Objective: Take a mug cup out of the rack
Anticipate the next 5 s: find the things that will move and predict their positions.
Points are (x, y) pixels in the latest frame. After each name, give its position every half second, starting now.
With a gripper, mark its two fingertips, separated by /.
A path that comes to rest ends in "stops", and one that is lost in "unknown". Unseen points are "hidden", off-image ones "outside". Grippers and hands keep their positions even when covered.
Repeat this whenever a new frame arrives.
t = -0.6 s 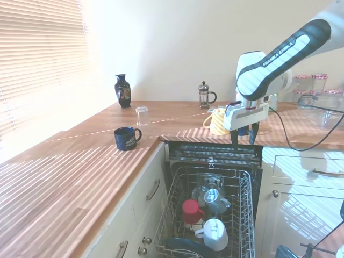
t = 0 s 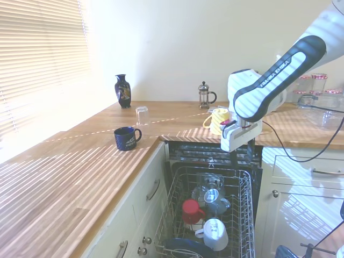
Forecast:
light blue mug: (216, 202) (216, 202) (216, 202) (216, 202) (216, 202) (216, 202) (215, 203) (216, 202) (216, 198) (212, 187) (207, 168)
gripper: (248, 161)/(236, 170) (233, 181)/(224, 193) (226, 190)/(220, 204) (226, 197)/(220, 211) (227, 197)/(221, 212) (225, 199)/(218, 212) (227, 205)/(223, 213) (226, 207)/(225, 209) (227, 203)/(227, 203) (222, 186)/(222, 187) (219, 184)/(218, 184)

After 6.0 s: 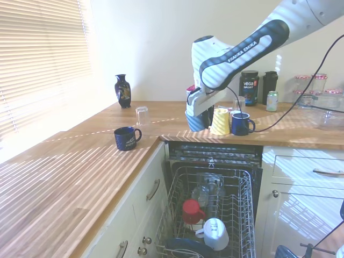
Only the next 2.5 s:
gripper: (208, 125)/(208, 126) (203, 123)/(203, 124) (205, 132)/(204, 133) (209, 133)/(208, 134) (208, 132)/(208, 132) (211, 125)/(207, 127)

